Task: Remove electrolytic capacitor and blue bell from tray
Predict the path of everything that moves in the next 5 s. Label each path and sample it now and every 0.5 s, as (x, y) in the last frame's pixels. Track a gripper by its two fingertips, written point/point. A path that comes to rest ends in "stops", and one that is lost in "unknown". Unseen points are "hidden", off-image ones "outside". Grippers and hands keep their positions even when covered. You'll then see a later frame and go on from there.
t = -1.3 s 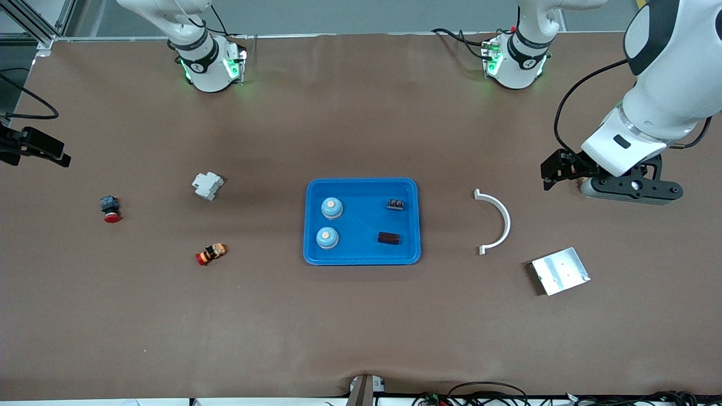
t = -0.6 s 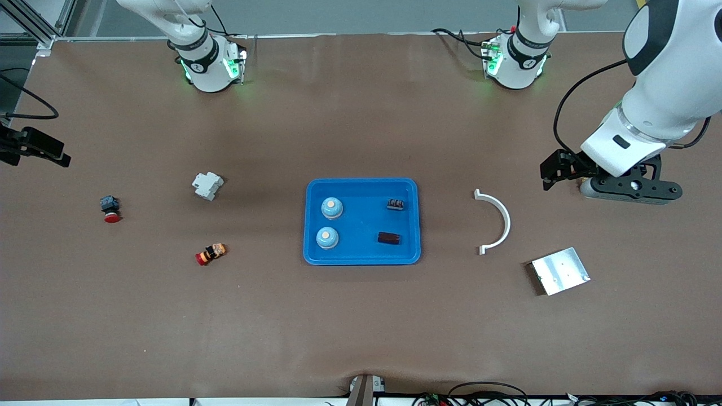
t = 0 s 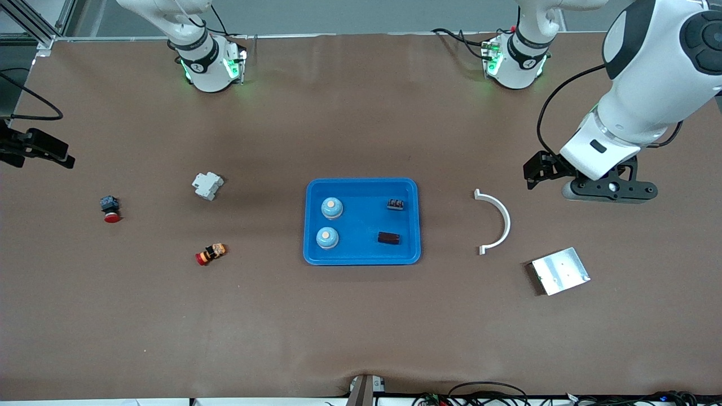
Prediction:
robot's left gripper: (531, 186)/(575, 189) (530, 186)/(571, 177) (493, 204)/(520, 178) (462, 220)/(477, 188) (441, 236)/(450, 202) (431, 248)/(435, 215) (412, 249)/(415, 218) (403, 245)/(407, 215) (396, 249)/(400, 220) (392, 255)/(397, 227) (388, 254)/(393, 225)
robot's right gripper: (25, 163)/(72, 164) (29, 164)/(75, 164) (31, 164)/(77, 165) (70, 175)/(111, 174) (177, 203)/(214, 206) (238, 206)/(272, 215) (275, 207)/(307, 215) (305, 207)/(334, 216) (313, 206)/(341, 216) (318, 200)/(345, 211) (317, 201)/(343, 212)

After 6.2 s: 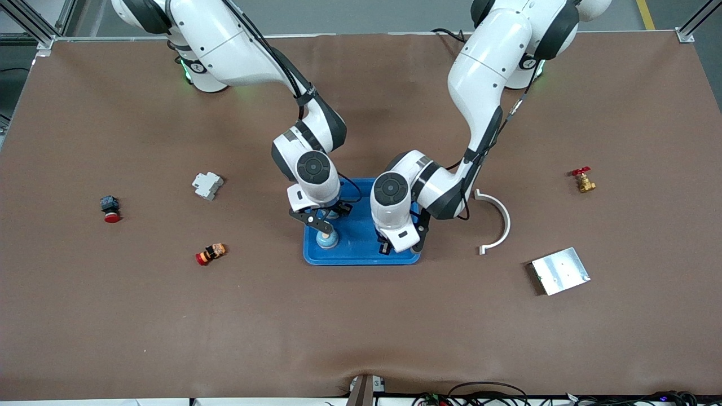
blue bell: (332, 208) (330, 211) (270, 206) (210, 201) (156, 198) (137, 199) (133, 200) (137, 199) (139, 199) hidden hidden
robot's left gripper: (388, 245)/(391, 236) (390, 241)/(393, 232) (395, 239)/(401, 231) (405, 227)/(414, 222) (431, 222)/(442, 219) (439, 227)/(449, 225) (470, 224)/(480, 225) (466, 220)/(476, 222) (463, 222)/(473, 223) (474, 230)/(484, 232) (474, 231)/(483, 233)
robot's right gripper: (322, 204)/(341, 213) (319, 206)/(337, 215) (291, 201)/(311, 208) (210, 202)/(231, 205) (145, 196)/(166, 195) (127, 197)/(147, 194) (122, 201)/(142, 196) (125, 201)/(146, 196) (117, 208)/(146, 203) (153, 218)/(185, 218) (211, 219)/(241, 230)

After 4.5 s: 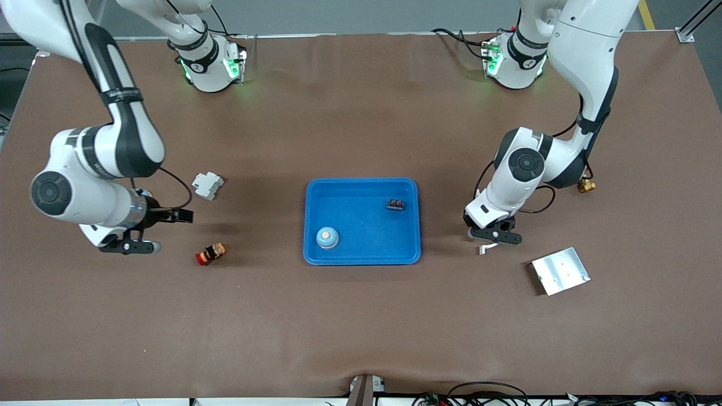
blue bell: (327, 237) (327, 237) (327, 237) (327, 237) (327, 237) (327, 237) (327, 238) (321, 240) (291, 236) (215, 233) (182, 233)
robot's left gripper: (475, 231)/(485, 233) (474, 231)/(483, 233) (473, 228)/(482, 230) (471, 227)/(484, 229) (466, 226)/(496, 230) (448, 225)/(478, 214) (424, 222)/(444, 201) (413, 221)/(427, 196) (414, 228)/(421, 200) (406, 225)/(410, 197) (395, 222)/(396, 194)
robot's right gripper: (158, 218)/(190, 219) (217, 220)/(247, 232) (282, 224)/(304, 246) (307, 222)/(324, 247) (318, 223)/(333, 249) (320, 222)/(334, 247) (325, 228)/(335, 245) (323, 231)/(332, 248) (288, 225)/(303, 240) (205, 227)/(225, 235) (153, 230)/(174, 232)

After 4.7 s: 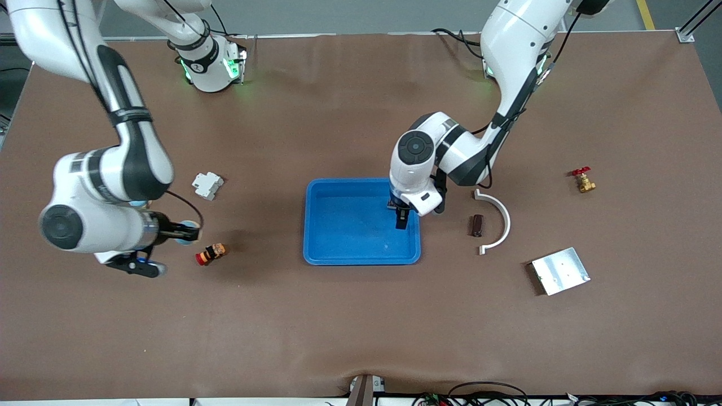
robot's left gripper: (400, 223)/(402, 195) (394, 223)/(396, 195) (394, 222)/(396, 195) (396, 225)/(400, 198) (394, 225)/(398, 198) (394, 224)/(397, 197) (392, 216)/(393, 203) (392, 215)/(393, 205) (391, 224)/(393, 215) (395, 226)/(402, 218) (427, 244)/(437, 239)
robot's right gripper: (174, 227)/(194, 231) (155, 234)/(175, 235) (161, 232)/(180, 232) (160, 231)/(188, 233) (134, 234)/(167, 236) (95, 213)/(132, 219) (45, 177)/(90, 180) (24, 170)/(70, 171) (33, 165)/(78, 167) stops

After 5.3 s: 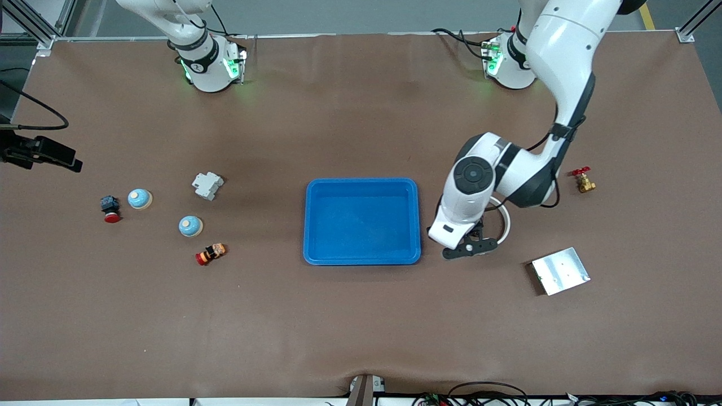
small black capacitor: hidden hidden (509, 222) (539, 225) (533, 228) (527, 232) stops
robot's left gripper: (445, 241)/(456, 238) (478, 227)/(489, 226) (502, 218)/(513, 220) (533, 220)/(544, 222) (527, 221)/(538, 223) (523, 228)/(534, 230) (517, 233)/(527, 236) (517, 234)/(528, 236) (517, 234)/(528, 236) (514, 231)/(537, 237) (516, 231)/(546, 237)
robot's right gripper: (34, 165)/(79, 167) (24, 163)/(69, 168) stops

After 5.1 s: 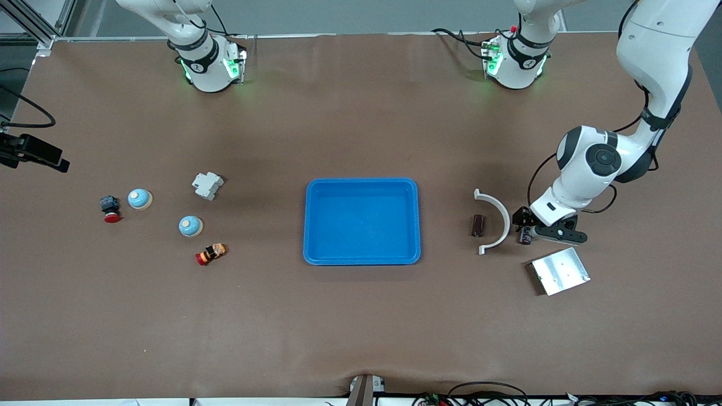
robot's left gripper: (519, 230)/(549, 236) (518, 231)/(551, 236) (518, 233)/(551, 237) (518, 233)/(551, 237) (521, 237)/(555, 241) (525, 238)/(559, 241) (527, 234)/(562, 236) (552, 217)/(591, 220) (565, 210)/(608, 214) (562, 200)/(605, 205) (553, 194)/(597, 199)

